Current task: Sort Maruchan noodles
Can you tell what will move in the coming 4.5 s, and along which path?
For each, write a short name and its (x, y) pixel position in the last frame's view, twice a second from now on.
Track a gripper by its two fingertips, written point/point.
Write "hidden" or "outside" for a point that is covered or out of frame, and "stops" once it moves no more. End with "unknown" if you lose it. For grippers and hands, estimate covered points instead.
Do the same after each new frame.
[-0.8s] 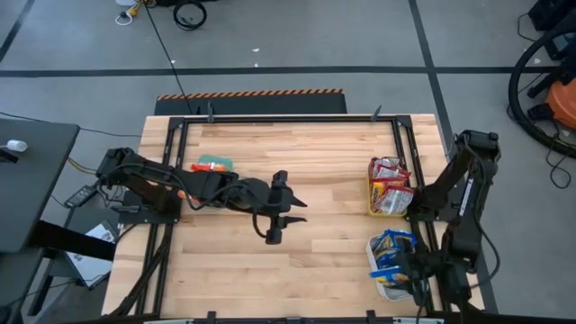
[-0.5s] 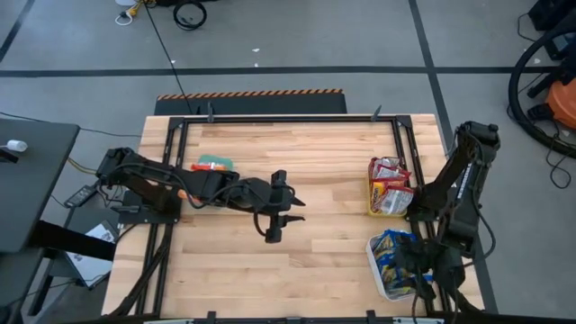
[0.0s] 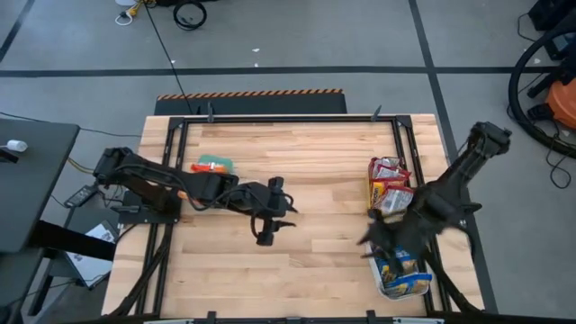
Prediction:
robot's left gripper: (298, 210)/(297, 222) (274, 173)/(274, 180) (233, 164)/(233, 164) (217, 183)/(217, 183) (223, 194)/(223, 195) stops
robot's right gripper: (364, 259)/(360, 247) (317, 203)/(316, 200) (343, 178)/(343, 178) (374, 181)/(374, 180) (360, 190)/(360, 189) (355, 181)/(355, 180) stops

